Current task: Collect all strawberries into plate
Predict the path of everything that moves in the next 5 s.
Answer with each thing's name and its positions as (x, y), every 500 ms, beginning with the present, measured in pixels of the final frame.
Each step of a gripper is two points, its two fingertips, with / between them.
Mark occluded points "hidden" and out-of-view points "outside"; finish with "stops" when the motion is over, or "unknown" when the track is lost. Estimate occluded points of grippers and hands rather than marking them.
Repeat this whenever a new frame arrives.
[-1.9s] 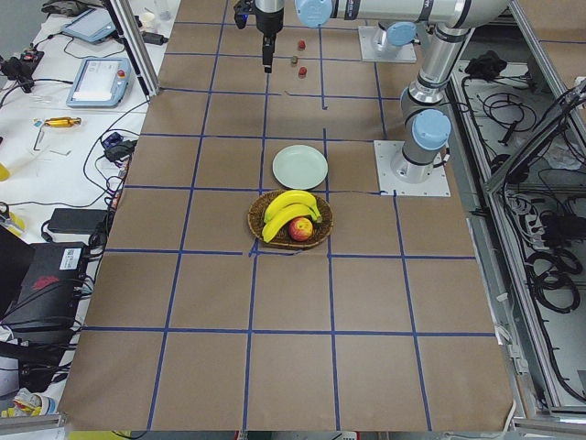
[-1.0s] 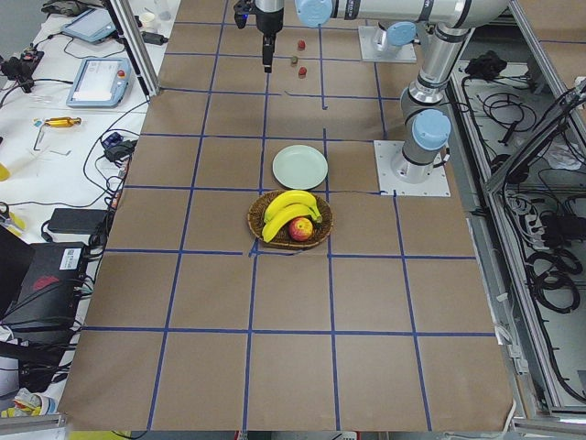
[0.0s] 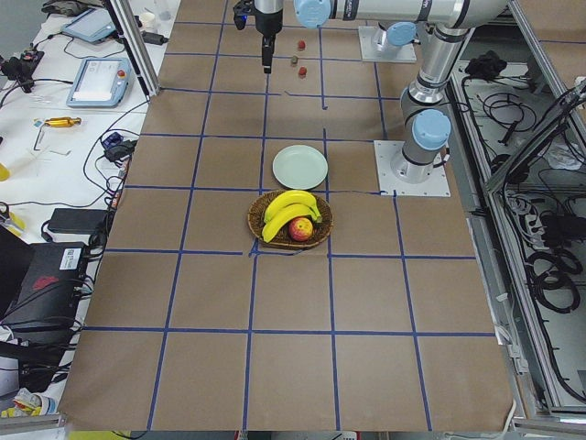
red strawberry: (301, 45) (301, 45) (301, 45) (301, 45) (301, 45) (301, 45) (299, 44) (293, 41) (288, 38) (288, 53) (289, 77)
robot's right gripper: outside outside (284, 7)/outside (290, 13)/(288, 1) (296, 28)/(295, 16) (305, 42)/(304, 30) (303, 47)/(302, 36) (303, 48)/(302, 41) (294, 42)/(294, 37) (283, 48)/(284, 43) (291, 86)/(292, 81)

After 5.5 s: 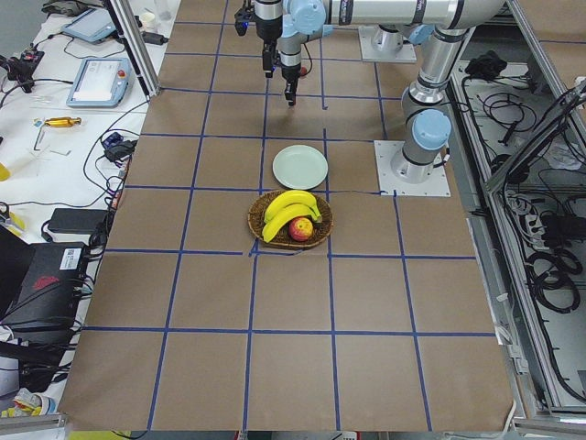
red strawberry: hidden (294, 60) (295, 61) (295, 61) (293, 62) (286, 63) (284, 76) (287, 102) (284, 115) (275, 116) (272, 116)
robot's right gripper: (291, 104)/(293, 99) (284, 83)/(288, 70) (291, 57)/(291, 44) (298, 60)/(298, 47) (297, 64)/(298, 53) (290, 61)/(291, 57) (280, 81)/(281, 76) (286, 113)/(288, 109) (283, 111)/(288, 101) (283, 75)/(287, 62) (301, 72)/(302, 59)

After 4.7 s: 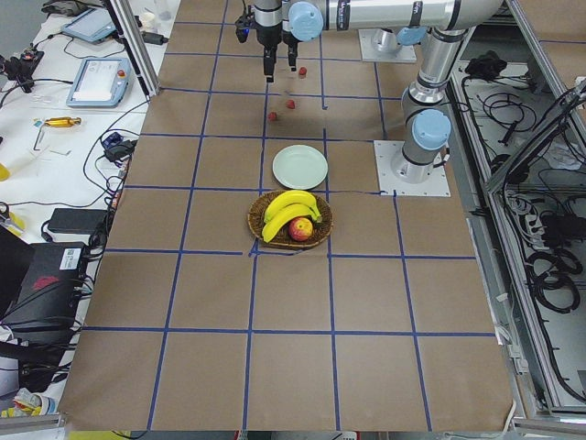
red strawberry: (302, 71) (300, 71) (297, 70) (293, 75) (286, 87) (280, 98) stops
robot's left gripper: (270, 83)/(273, 64) (271, 84)/(274, 65) (271, 84)/(274, 66) (270, 83)/(273, 65) (270, 83)/(272, 65) (270, 83)/(272, 65) (270, 83)/(272, 65) (270, 83)/(272, 65) (270, 83)/(273, 65) (269, 85)/(271, 67) (267, 99)/(267, 82)
robot's right gripper: (292, 70)/(294, 57) (304, 74)/(305, 61) (305, 73)/(305, 68) (285, 77)/(286, 73) (283, 98)/(285, 93) (279, 94)/(283, 83) (274, 40)/(276, 27) outside outside stops

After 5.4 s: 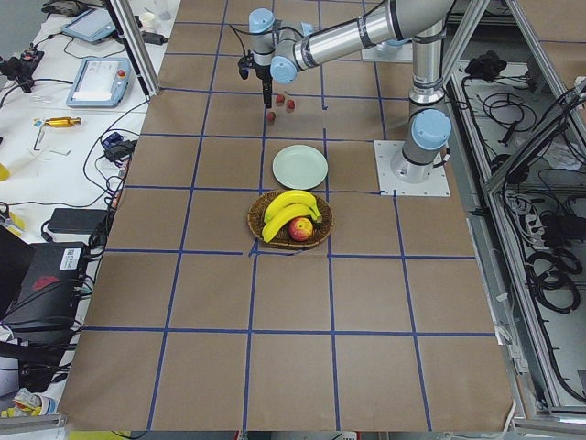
red strawberry: (271, 116) (271, 116) (271, 116) (271, 115) (278, 123) (294, 145) (303, 152) (308, 155) (313, 158) stops
robot's left gripper: (270, 108)/(270, 93) (272, 117)/(272, 103) (270, 123)/(269, 110) (270, 120)/(270, 113) (275, 120)/(276, 115) (295, 146)/(297, 141) (300, 161)/(302, 153) (290, 127)/(290, 111) (292, 104)/(290, 89) (295, 107)/(293, 94) (291, 109)/(290, 99)

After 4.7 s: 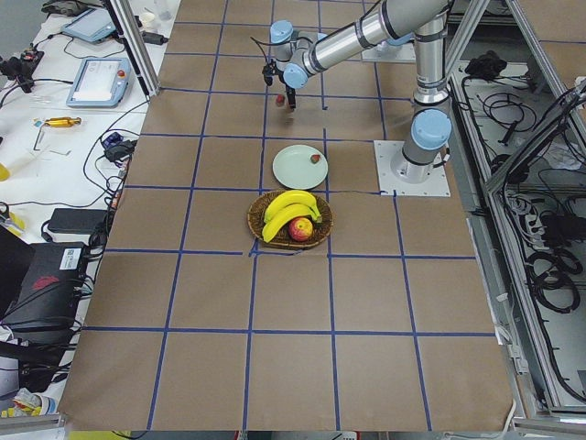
red strawberry: (291, 105) (289, 104) (287, 104) (295, 130) (303, 155) (307, 166) stops
red strawberry: (280, 98) (280, 98) (280, 98) hidden hidden hidden hidden (280, 99) (279, 96) (278, 98) (283, 125)
robot's left gripper: (293, 109)/(291, 95) (291, 109)/(290, 101) (287, 107)/(287, 101) (289, 134)/(290, 127) (300, 161)/(301, 153) (295, 158)/(294, 140) (282, 115)/(279, 99) (282, 106)/(278, 92) (286, 105)/(283, 93) (279, 99)/(278, 94) (280, 112)/(280, 107)

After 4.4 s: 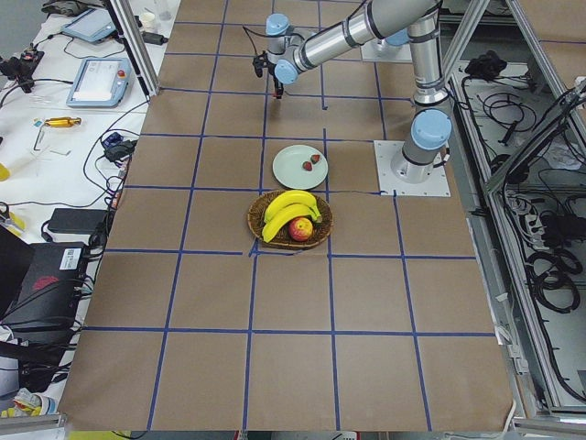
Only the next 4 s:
red strawberry: (277, 94) (282, 121) (287, 147) (304, 173) (310, 181) stops
robot's left gripper: (280, 100)/(279, 94) (280, 108)/(279, 103) (286, 147)/(286, 141) (293, 164)/(294, 155) (277, 122)/(280, 105) (280, 70)/(285, 51) (282, 65)/(287, 47) (277, 67)/(282, 50) (277, 66)/(280, 48)

